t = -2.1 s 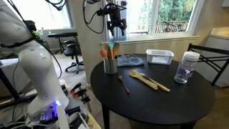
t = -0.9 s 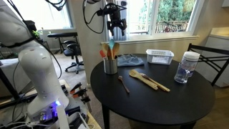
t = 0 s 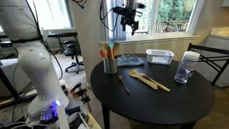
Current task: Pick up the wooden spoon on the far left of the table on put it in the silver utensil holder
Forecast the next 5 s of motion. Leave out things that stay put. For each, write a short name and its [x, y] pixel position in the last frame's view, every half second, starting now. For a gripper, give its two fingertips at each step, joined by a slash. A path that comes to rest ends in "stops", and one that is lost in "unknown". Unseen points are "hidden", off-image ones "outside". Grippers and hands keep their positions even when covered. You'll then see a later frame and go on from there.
gripper: [132, 35]/[124, 31] [135, 38]/[127, 34] [139, 41]/[129, 38] [144, 43]/[133, 40] [144, 43]/[133, 40] [143, 43]/[132, 41] [137, 50]/[128, 46] [138, 56]/[130, 52] [142, 58]/[134, 57] [142, 63]/[134, 62] [140, 66]/[132, 65]

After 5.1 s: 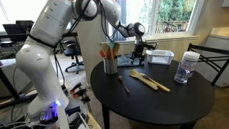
gripper: [140, 66]/[132, 65] [140, 66]/[133, 65] [139, 70]/[132, 71] [138, 75]/[131, 78] [136, 75]/[130, 80] [133, 74]/[127, 79] [137, 73]/[131, 78] [139, 80]/[131, 84] [140, 80]/[132, 83] [141, 77]/[133, 81] [141, 78]/[133, 82]

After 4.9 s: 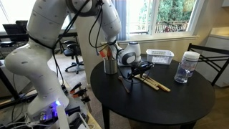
slotted wooden spoon: [144, 80] [141, 79] [138, 78] [136, 77] [136, 77] [136, 77] [136, 77] [136, 77] [136, 76] [133, 73] [133, 69]
gripper: [141, 78]/[133, 82] [140, 77]/[132, 81] [134, 75]/[126, 78] [135, 74]/[127, 76] [136, 74]/[128, 77] [137, 75]/[129, 78] [138, 76]/[130, 79] [138, 76]/[133, 78] [136, 76]/[134, 77] [133, 73]/[131, 74] [132, 70]/[130, 71]

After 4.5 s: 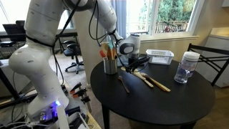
slotted wooden spoon: [133, 73] [133, 69] [133, 65] [131, 59] [128, 56] [126, 51] [125, 45] [122, 41] [117, 38] stops
gripper: [133, 73]/[130, 74] [133, 70]/[130, 71] [134, 65]/[131, 66] [133, 60]/[130, 61] [130, 56]/[127, 57] [131, 53]/[128, 54] [131, 50]/[128, 51] [123, 40]/[121, 41] [119, 37]/[116, 38] stops

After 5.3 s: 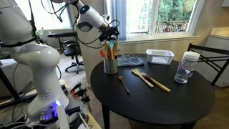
slotted wooden spoon: [116, 38] [115, 44] [115, 45] [115, 45] [115, 41] [115, 36] [118, 29] [117, 29] [116, 30] [115, 31] [114, 34]
gripper: [118, 38]/[116, 40] [117, 44]/[114, 46] [117, 44]/[114, 46] [117, 44]/[114, 46] [117, 40]/[114, 42] [117, 35]/[114, 36] [120, 28]/[117, 29] [118, 30]/[116, 30] [117, 30]/[115, 31] [116, 30]/[114, 31] [114, 35]/[112, 35]

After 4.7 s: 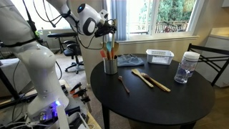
slotted wooden spoon: [114, 33] [113, 35] [112, 37] [112, 28] [112, 17] [112, 17] [112, 25] [110, 30] [109, 34] [111, 31] [113, 27]
gripper: [115, 32]/[113, 33] [113, 36]/[111, 37] [113, 37]/[110, 37] [114, 34]/[111, 35] [114, 18]/[111, 18] [114, 18]/[111, 18] [113, 26]/[111, 26] [109, 36]/[107, 36] [110, 35]/[108, 34] [112, 30]/[109, 31] [114, 27]/[112, 28]

